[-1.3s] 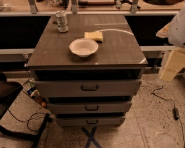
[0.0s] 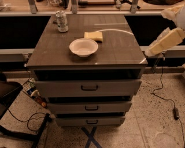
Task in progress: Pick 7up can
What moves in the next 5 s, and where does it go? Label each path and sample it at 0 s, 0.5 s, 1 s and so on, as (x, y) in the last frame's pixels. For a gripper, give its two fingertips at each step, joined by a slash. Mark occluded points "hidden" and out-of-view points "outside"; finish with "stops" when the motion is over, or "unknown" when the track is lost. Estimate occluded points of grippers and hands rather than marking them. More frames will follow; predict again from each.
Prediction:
robot gripper: (147, 53)/(162, 13) (127, 43)/(150, 10) (118, 37)/(145, 7) (110, 31)/(141, 3) (95, 21)/(125, 1) (81, 15)/(108, 1) (77, 15)/(103, 2) (73, 20)/(97, 8) (69, 21)/(92, 11) (66, 21)/(87, 12) (63, 22)/(83, 14)

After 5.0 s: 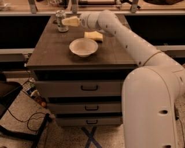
silver-green 7up can: (62, 21) (62, 21) (62, 21) (62, 21) (62, 21) (62, 21) (62, 21) (61, 21) (60, 19) (59, 16) (58, 13)
robot gripper: (63, 22)/(83, 14) (59, 20)/(78, 12) (55, 20)/(74, 12) (53, 21)/(70, 13) (52, 21)/(67, 13) (52, 22)/(64, 14) (54, 20)/(59, 16) (55, 20)/(58, 16) (54, 18)/(57, 14) (53, 15)/(56, 11) (51, 12)/(55, 8)

